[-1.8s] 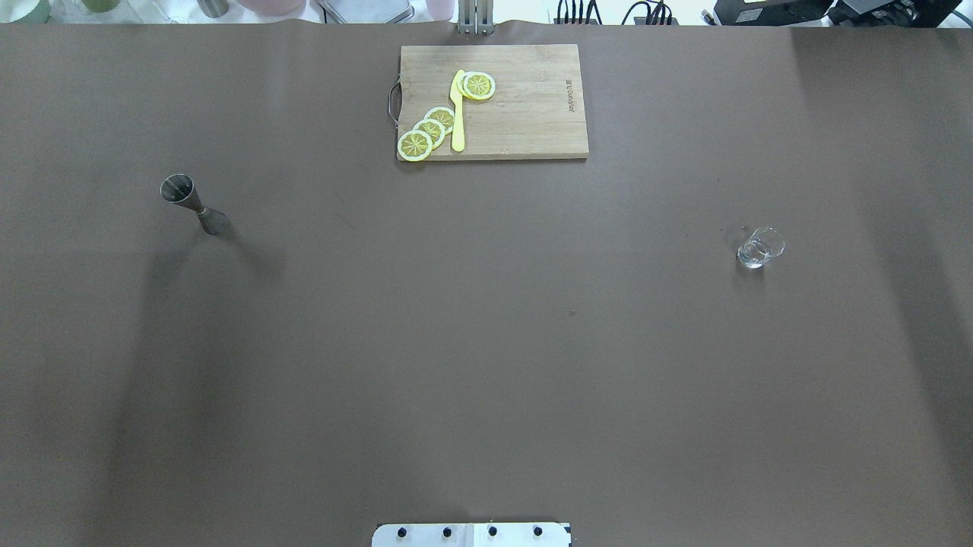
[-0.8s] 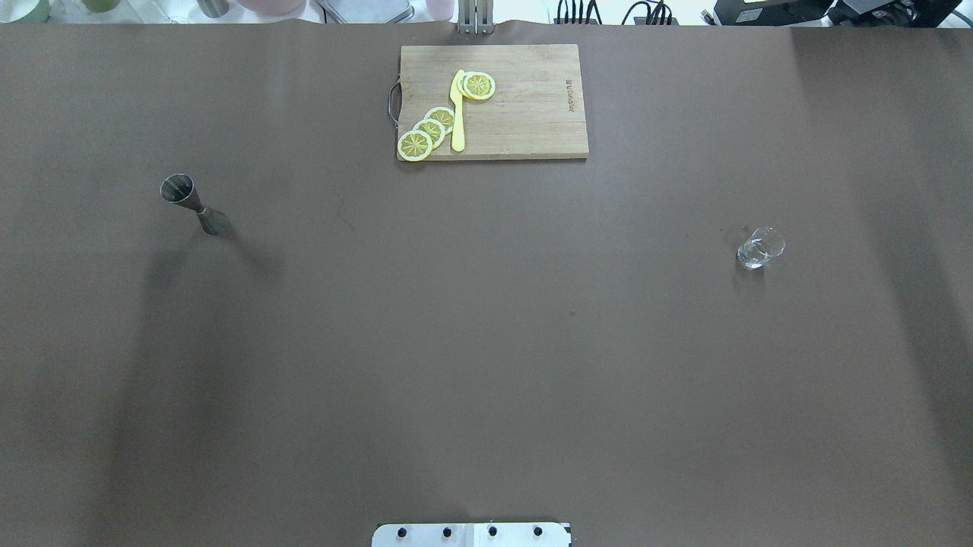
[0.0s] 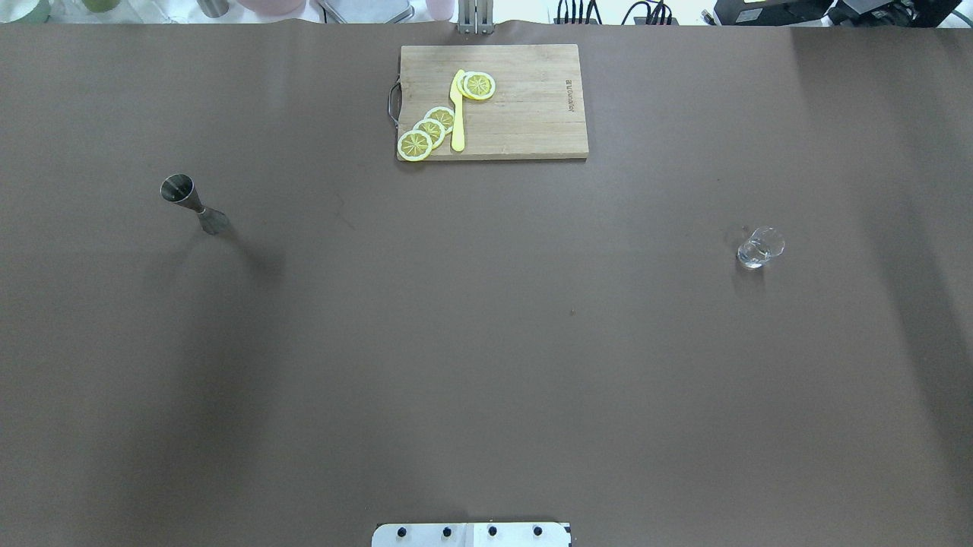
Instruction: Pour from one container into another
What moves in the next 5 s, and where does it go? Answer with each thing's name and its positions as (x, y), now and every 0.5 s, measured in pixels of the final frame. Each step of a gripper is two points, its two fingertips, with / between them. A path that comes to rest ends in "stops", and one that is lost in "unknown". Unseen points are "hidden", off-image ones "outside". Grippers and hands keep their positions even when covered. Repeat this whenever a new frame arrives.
robot's left gripper: outside outside outside outside outside outside/(5, 174) (17, 219)/(75, 183) (65, 223)/(125, 198) (102, 221)/(166, 206) (122, 191)/(187, 178) (144, 196)/(205, 180)
robot's right gripper: outside outside outside outside outside (960, 301)/outside (942, 293)/outside (928, 293)/(964, 253) (901, 317)/(931, 276) (892, 300)/(918, 248) (881, 280)/(911, 230)

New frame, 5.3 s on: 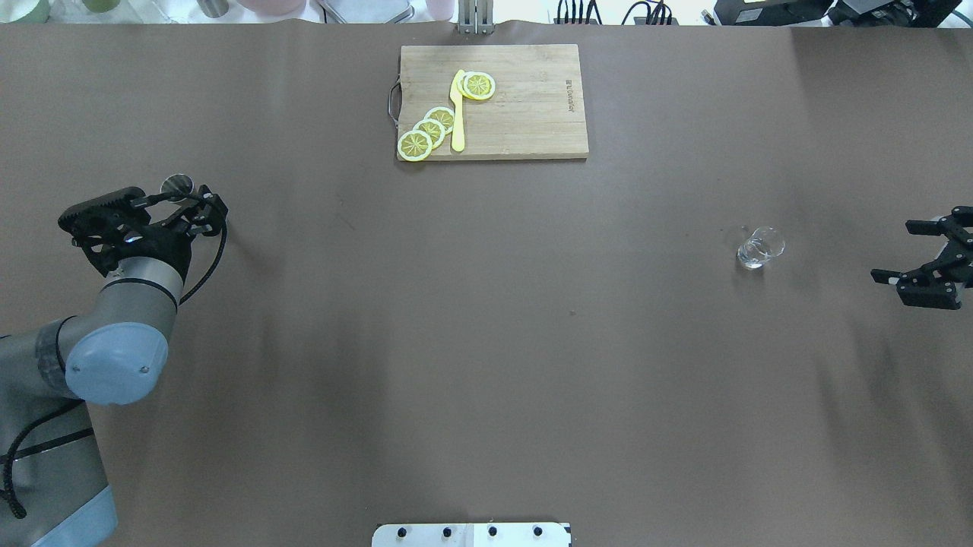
robot's left gripper: (148, 211)/(206, 192) (156, 240)/(213, 221) (165, 242)/(220, 223) (162, 232)/(217, 213) (165, 233)/(219, 215) (167, 233)/(220, 214) (164, 231)/(217, 214) (161, 230)/(214, 212) (168, 224)/(220, 207) (166, 220)/(218, 203) (168, 214)/(214, 198)
robot's right gripper: (874, 273)/(907, 229) (856, 265)/(890, 229) (831, 290)/(855, 251) (833, 305)/(848, 257) (830, 285)/(841, 235) (823, 278)/(828, 228) (806, 264)/(809, 215) (801, 259)/(805, 210) (799, 262)/(801, 213) (797, 259)/(802, 210) (786, 270)/(789, 221)

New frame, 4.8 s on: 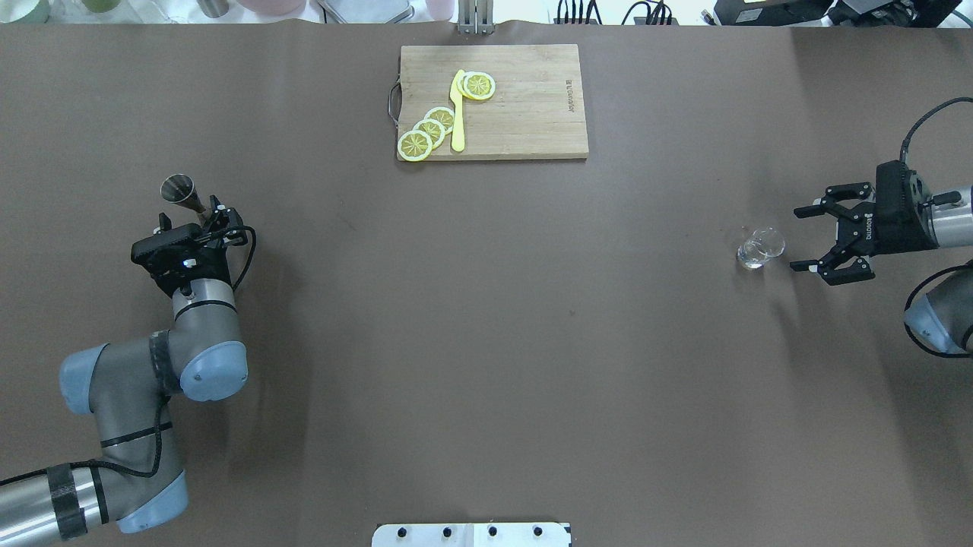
small clear glass cup: (760, 248) (760, 248) (760, 248) (760, 248) (760, 248) (760, 248) (760, 248) (760, 245) (760, 245) (757, 221) (749, 176)
robot's left gripper: (167, 216)/(216, 200) (170, 212)/(212, 197) (174, 210)/(214, 196) (174, 209)/(211, 197) (179, 203)/(216, 191) (181, 199)/(216, 187) (183, 197)/(211, 187) stops
robot's right gripper: (791, 265)/(795, 216) (779, 276)/(781, 228) (775, 272)/(778, 223) (771, 272)/(775, 223) (764, 270)/(769, 222) (757, 269)/(762, 221) (752, 265)/(758, 220) (747, 258)/(751, 228) (746, 257)/(750, 230) (743, 242)/(747, 216) (732, 193)/(737, 164)

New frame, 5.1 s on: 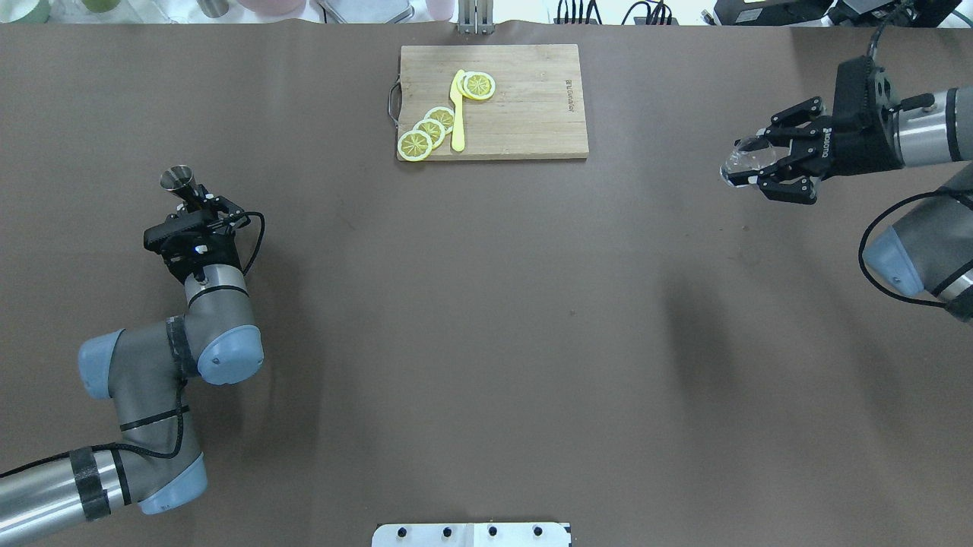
metal jigger: (192, 195) (184, 181) (183, 177) (184, 175) (224, 163) (261, 146) (346, 160) (414, 193) (453, 215) (467, 232) (482, 249)
small clear glass cup: (746, 161) (758, 128) (767, 117) (765, 113) (758, 115) (756, 135) (751, 138) (744, 131) (714, 123) (670, 146) (632, 172)
robot's left gripper: (188, 193)/(203, 188) (182, 179)/(194, 174) (179, 172)/(192, 167) (183, 174)/(196, 170) (221, 168)/(235, 167) (264, 147)/(278, 146) (349, 159)/(363, 161) (420, 194)/(433, 200) (456, 217)/(467, 226) (471, 232)/(481, 242) (486, 249)/(496, 259)
robot's right gripper: (730, 179)/(736, 150) (743, 142)/(749, 112) (751, 133)/(758, 103) (749, 128)/(756, 97) (741, 134)/(747, 102) (740, 154)/(742, 123) (736, 159)/(735, 125) (736, 147)/(736, 113) (694, 147)/(698, 110) (650, 175)/(653, 136) (617, 201)/(618, 162)

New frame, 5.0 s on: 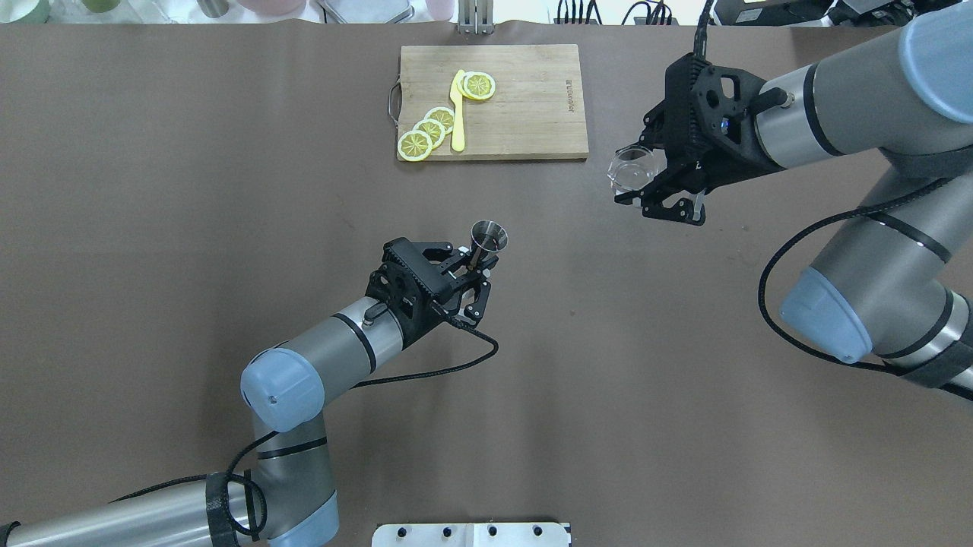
metal jigger: (482, 249) (492, 257) (526, 257) (554, 260) (561, 268) stops
small clear glass cup: (632, 172) (619, 190) (603, 203) (595, 220) (598, 222) (607, 227) (609, 233) (606, 240) (611, 243) (612, 247) (609, 252)
robot's left gripper: (486, 249)/(496, 259) (495, 256)/(504, 267) (528, 256)/(538, 266) (554, 258)/(563, 269) (563, 267)/(572, 278) stops
robot's right gripper: (618, 200)/(618, 161) (610, 220)/(605, 181) (600, 233)/(590, 195) (593, 246)/(581, 210) (599, 249)/(586, 213) (608, 253)/(594, 217) (612, 261)/(597, 225) (609, 267)/(592, 232) (614, 268)/(598, 232) (618, 271)/(602, 235) (618, 275)/(602, 239)

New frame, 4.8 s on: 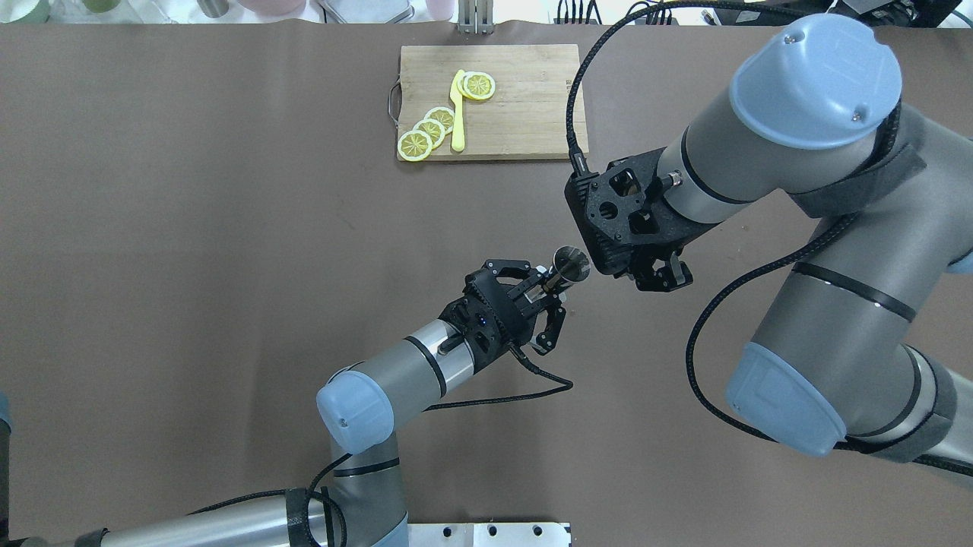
small clear glass cup: (610, 251) (608, 253) (607, 254) (606, 254) (605, 255) (603, 257) (601, 258) (599, 259) (595, 260) (589, 258) (585, 254)

